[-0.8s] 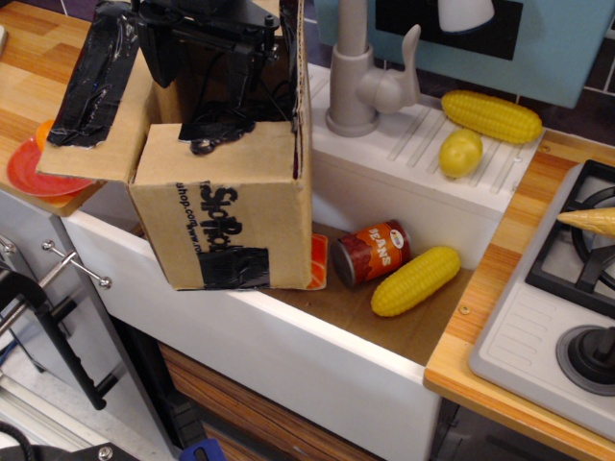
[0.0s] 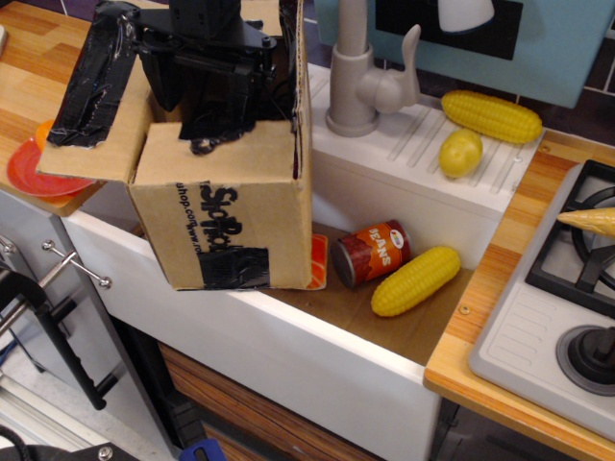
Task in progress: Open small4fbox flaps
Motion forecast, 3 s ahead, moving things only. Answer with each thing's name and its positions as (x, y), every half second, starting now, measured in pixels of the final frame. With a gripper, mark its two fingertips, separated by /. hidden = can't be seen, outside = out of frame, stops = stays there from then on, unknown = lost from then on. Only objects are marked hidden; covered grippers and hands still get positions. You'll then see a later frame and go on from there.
taped cardboard box flap: (217, 153) (216, 149) (216, 146) (212, 147) (206, 151) (206, 176) (206, 200)
black robot gripper: (169, 109)/(238, 123) (171, 121)/(244, 128) (173, 132)/(250, 133) (175, 136)/(258, 134) (176, 135)/(266, 133) (172, 157)/(265, 151) (168, 178)/(264, 169)

